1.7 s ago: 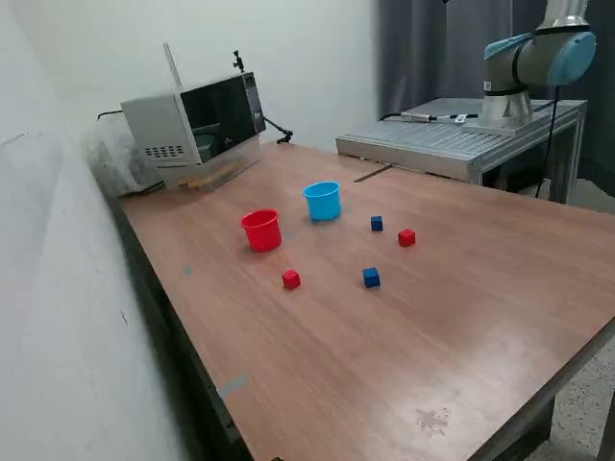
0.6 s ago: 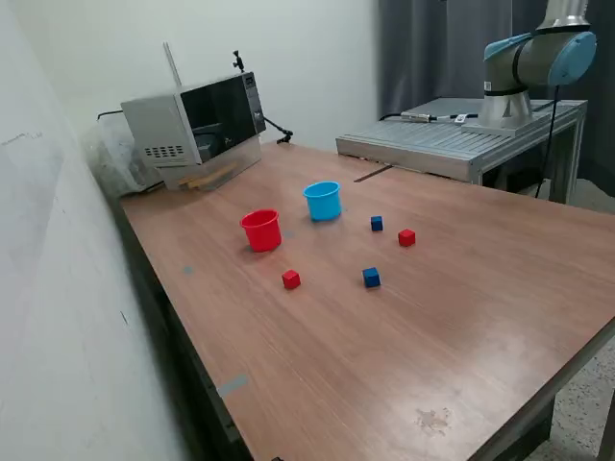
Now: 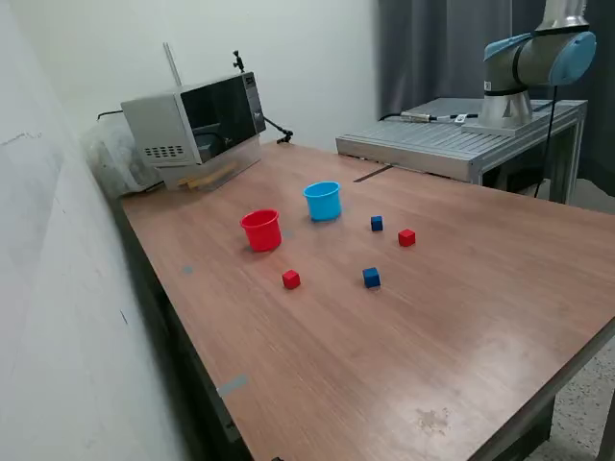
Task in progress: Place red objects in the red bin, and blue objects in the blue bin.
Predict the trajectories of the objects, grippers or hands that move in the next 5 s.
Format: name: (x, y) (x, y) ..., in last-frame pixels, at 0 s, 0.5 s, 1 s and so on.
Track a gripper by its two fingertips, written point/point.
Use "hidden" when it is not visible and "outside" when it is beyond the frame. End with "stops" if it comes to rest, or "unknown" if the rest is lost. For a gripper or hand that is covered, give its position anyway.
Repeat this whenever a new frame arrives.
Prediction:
blue cube: (377, 224) (377, 224) (377, 224) (377, 224) (377, 224) (377, 224) (377, 224) (377, 224) (377, 224) (376, 215) (374, 200)
gripper: outside (398, 32)/(437, 25) (399, 132)/(439, 130) (389, 165)/(429, 163) (384, 193)/(423, 189) (378, 213)/(416, 209) (363, 216)/(400, 214) (359, 216)/(394, 214) (359, 215)/(395, 214) (384, 220)/(384, 220) (379, 202)/(379, 202)

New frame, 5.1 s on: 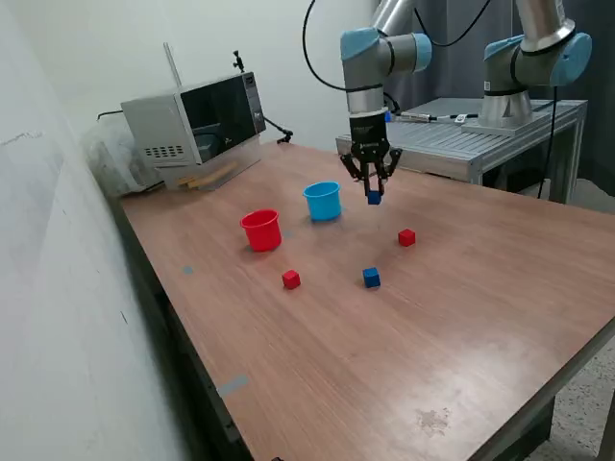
blue cube: (374, 197) (337, 171) (324, 175) hidden hidden hidden hidden hidden hidden hidden hidden
gripper: (375, 193)/(375, 193) (338, 169)/(338, 169) (324, 173)/(324, 173) (320, 172)/(320, 172) (315, 150)/(343, 151) (369, 96)/(405, 94) (394, 123)/(429, 126) (390, 224)/(418, 244) (352, 251)/(370, 273) (360, 256)/(380, 279) (386, 276)/(386, 276)

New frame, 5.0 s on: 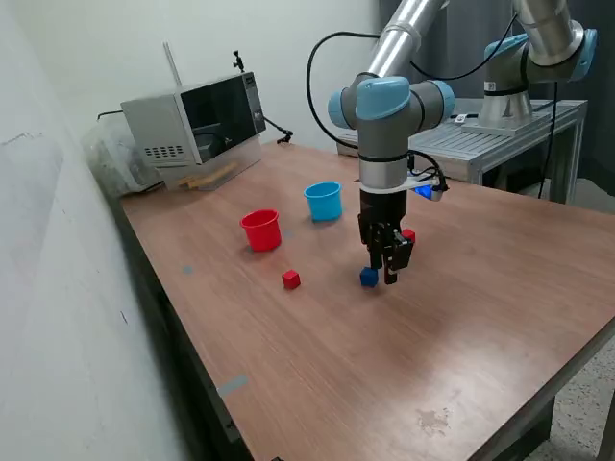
blue cube: (369, 277) (370, 281) (366, 280) (366, 280) (366, 280) (366, 280) (366, 280) (366, 280) (367, 280) (353, 246) (310, 181)
gripper: (386, 276)/(386, 276) (382, 276)/(382, 276) (380, 265)/(380, 265) (372, 243)/(401, 263) (367, 250)/(407, 265) (362, 265)/(403, 278) (356, 266)/(396, 279) (351, 266)/(391, 280) (369, 280)/(369, 280) (364, 261)/(364, 261) (311, 181)/(311, 181)

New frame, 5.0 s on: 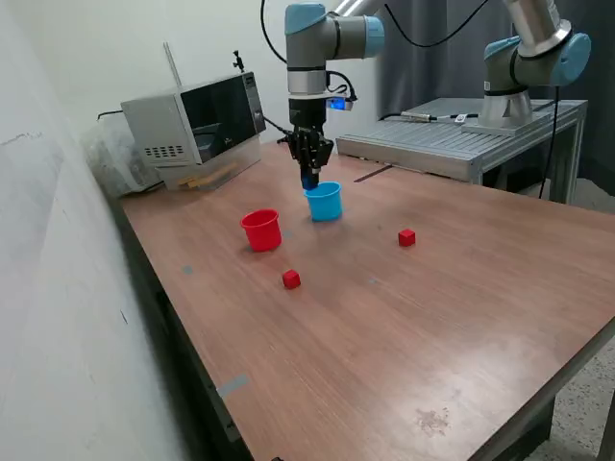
blue cube: (310, 181) (315, 158) (320, 163) (323, 168) (319, 171) hidden hidden hidden hidden hidden hidden
gripper: (311, 181)/(311, 181) (316, 157)/(316, 157) (327, 156)/(327, 156) (323, 168)/(323, 168) (320, 171)/(320, 171) (312, 152)/(332, 159) (360, 89)/(391, 90) (414, 91)/(452, 91) (404, 171)/(437, 180) (381, 208)/(407, 221) (391, 216)/(418, 229)

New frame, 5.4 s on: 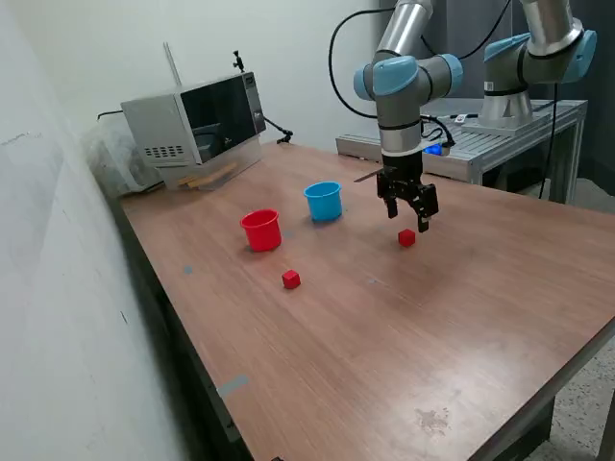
red cube: (406, 237) (406, 237) (406, 237) (401, 230) (388, 210) (338, 168) (289, 177) (272, 190) hidden hidden hidden
gripper: (396, 217)/(424, 230) (402, 220)/(432, 233) (403, 225)/(433, 238) (417, 238)/(417, 238) (395, 206)/(395, 206) (341, 158)/(341, 158) (292, 178)/(292, 178) (273, 197)/(273, 197) (266, 203)/(266, 203) (260, 191)/(270, 205) (269, 134)/(285, 142)

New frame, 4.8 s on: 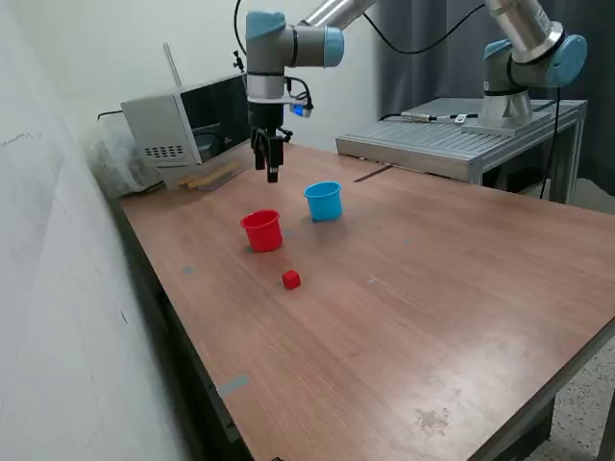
gripper: (261, 166)/(273, 178) (284, 102)/(307, 106) (308, 141)/(344, 146) (306, 230)/(339, 244) (288, 258)/(314, 276) (276, 268)/(299, 288) (282, 282)/(282, 282) (272, 246)/(272, 246) (287, 235)/(287, 235) (294, 247)/(294, 247) (274, 239)/(309, 249)

